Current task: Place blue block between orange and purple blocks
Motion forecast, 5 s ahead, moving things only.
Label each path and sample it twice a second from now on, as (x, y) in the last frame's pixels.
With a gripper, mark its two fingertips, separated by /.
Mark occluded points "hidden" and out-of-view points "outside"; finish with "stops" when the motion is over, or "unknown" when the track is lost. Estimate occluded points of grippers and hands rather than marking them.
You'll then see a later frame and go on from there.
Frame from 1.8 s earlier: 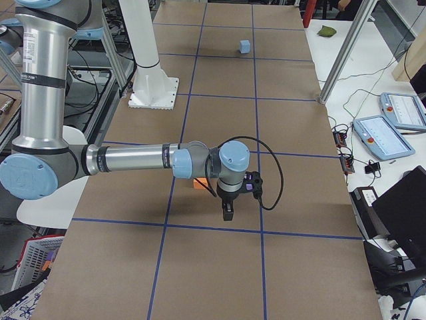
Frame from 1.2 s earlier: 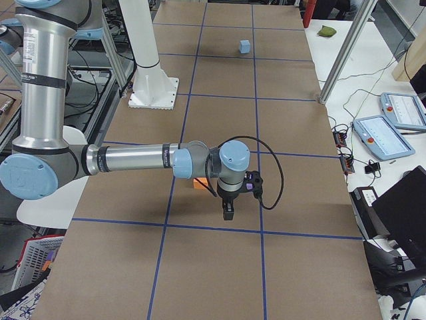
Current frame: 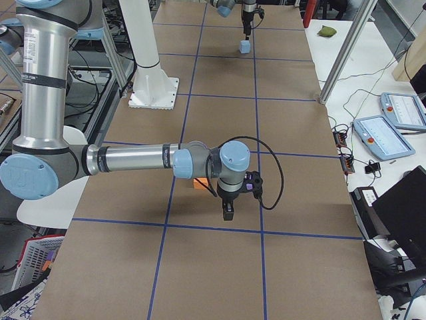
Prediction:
light blue block: (245, 47) (245, 47) (244, 48) (244, 48) (244, 48) (246, 49) (248, 50) (241, 64) (234, 79) (229, 90) hidden
robot's left gripper: (244, 35)/(246, 41) (244, 45)/(246, 52) (244, 40)/(245, 47) (244, 39)/(245, 47) (243, 42)/(244, 50) (242, 45)/(242, 52) (246, 49)/(246, 53) (240, 66)/(241, 71) (229, 81)/(229, 87) (231, 84)/(230, 93) (237, 60)/(237, 68)
robot's right gripper: (224, 194)/(226, 216) (224, 194)/(226, 216) (224, 194)/(226, 216) (224, 194)/(226, 216) (224, 194)/(226, 216) (224, 194)/(226, 216) (225, 193)/(227, 215) (226, 190)/(230, 212) (227, 190)/(231, 211) (228, 187)/(233, 208) (240, 163)/(246, 182)

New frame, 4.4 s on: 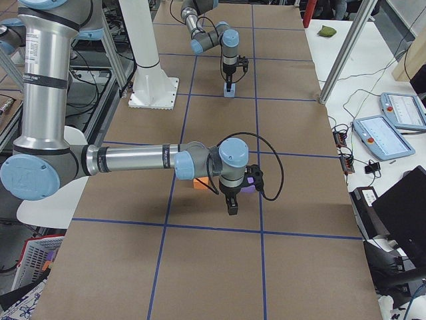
light blue block: (229, 90) hidden hidden hidden (230, 91) (230, 91) (230, 91) (231, 91) (236, 90) (241, 89) (243, 103)
robot's left gripper: (229, 85)/(229, 94) (236, 68)/(236, 76) (241, 34)/(239, 42) (246, 5)/(241, 11) outside outside outside outside outside outside outside
robot's right gripper: (227, 189)/(231, 210) (236, 171)/(243, 191) (248, 130)/(251, 147) (240, 94)/(241, 108) (232, 77)/(234, 87) (228, 80)/(232, 90) (229, 81)/(234, 91) (230, 87)/(234, 96) (230, 88)/(233, 94) (239, 85)/(241, 92) (244, 105)/(245, 113)

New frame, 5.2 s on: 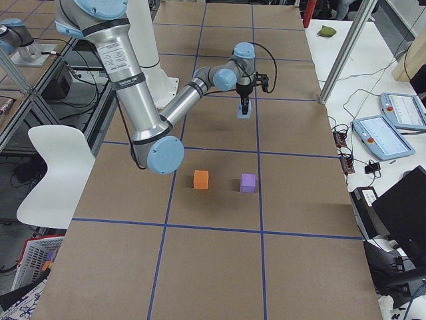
light blue block: (244, 110) (239, 133) (233, 156) (228, 180) (228, 180) hidden hidden (228, 180) stops
robot's right gripper: (242, 120)/(243, 129) (231, 156)/(231, 166) (230, 172)/(228, 182) (230, 175)/(229, 185) (229, 173)/(229, 185) (232, 170)/(234, 187) (228, 190)/(233, 211) (215, 203)/(217, 227) stops

